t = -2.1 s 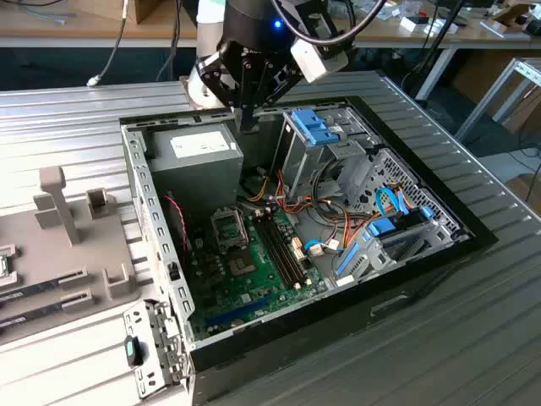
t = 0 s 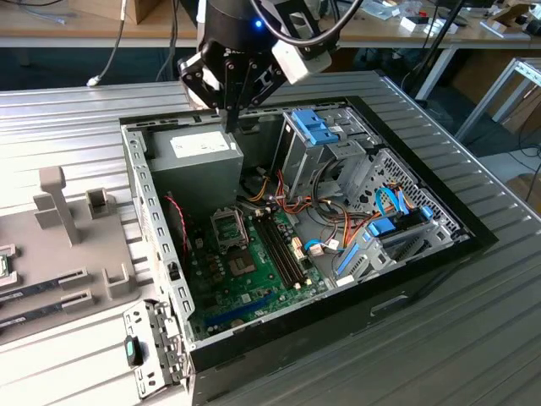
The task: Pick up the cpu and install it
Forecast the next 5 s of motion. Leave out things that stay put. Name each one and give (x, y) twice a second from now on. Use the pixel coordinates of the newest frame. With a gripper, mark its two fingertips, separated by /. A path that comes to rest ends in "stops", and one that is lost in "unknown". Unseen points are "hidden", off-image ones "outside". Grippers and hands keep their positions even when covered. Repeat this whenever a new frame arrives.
gripper: (230, 129)/(230, 129) (229, 129)/(228, 129) (227, 130)/(226, 130) (225, 130)/(225, 130) (221, 130)/(221, 130) (218, 131)/(217, 131) (214, 131)/(213, 131) (212, 132)/(211, 132) (209, 132)/(208, 132) (206, 132)/(206, 132) (204, 132)/(203, 132)

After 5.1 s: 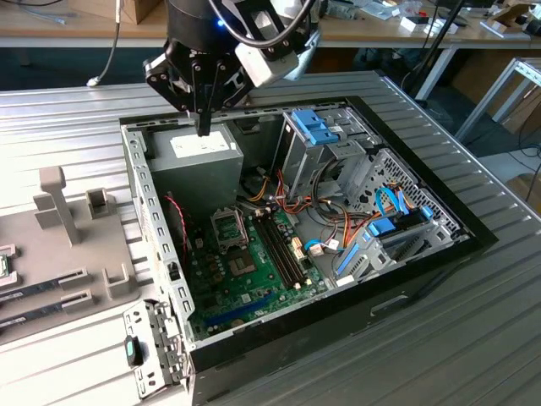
gripper: (204, 133)/(203, 133) (202, 133)/(201, 133) (200, 133)/(200, 133) (199, 133)/(198, 133) (197, 133)/(197, 133) (196, 134)/(195, 134) (194, 134)/(193, 134) (193, 134)/(192, 134) stops

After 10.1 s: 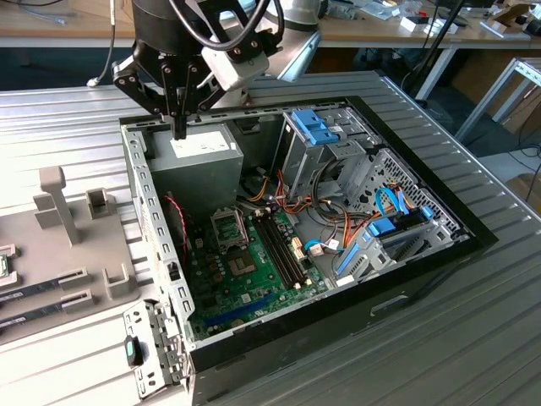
gripper: (180, 136)/(180, 136) (179, 136)/(179, 136) (178, 136)/(177, 136) (177, 136)/(177, 136) (176, 137)/(176, 137) (175, 137)/(175, 137) (173, 137)/(173, 137) (172, 137)/(171, 137) stops

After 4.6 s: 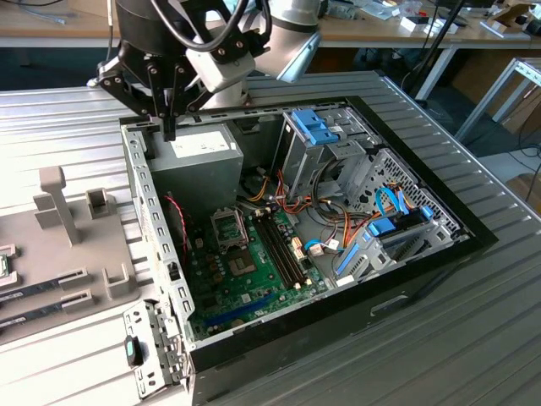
gripper: (170, 137)/(169, 138) (168, 138)/(167, 138) (166, 138)/(166, 138) (164, 138)/(164, 138) (161, 139)/(161, 139) (158, 139)/(158, 139) (155, 139)/(155, 139) (153, 140)/(153, 140) (152, 140)/(151, 140) (149, 140)/(149, 140) (147, 140)/(146, 140)

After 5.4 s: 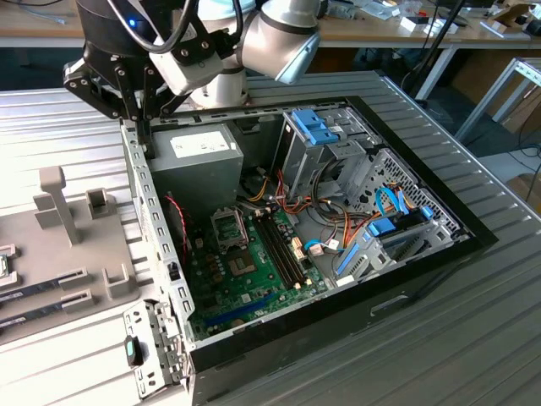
gripper: (145, 141)/(144, 141) (141, 141)/(140, 141) (138, 141)/(138, 141) (136, 142)/(136, 142) (134, 142)/(133, 142) (130, 143)/(129, 143) (127, 143)/(127, 143) (124, 143)/(123, 143) (121, 144)/(120, 144) (115, 145)/(114, 145) (104, 146)/(103, 146)

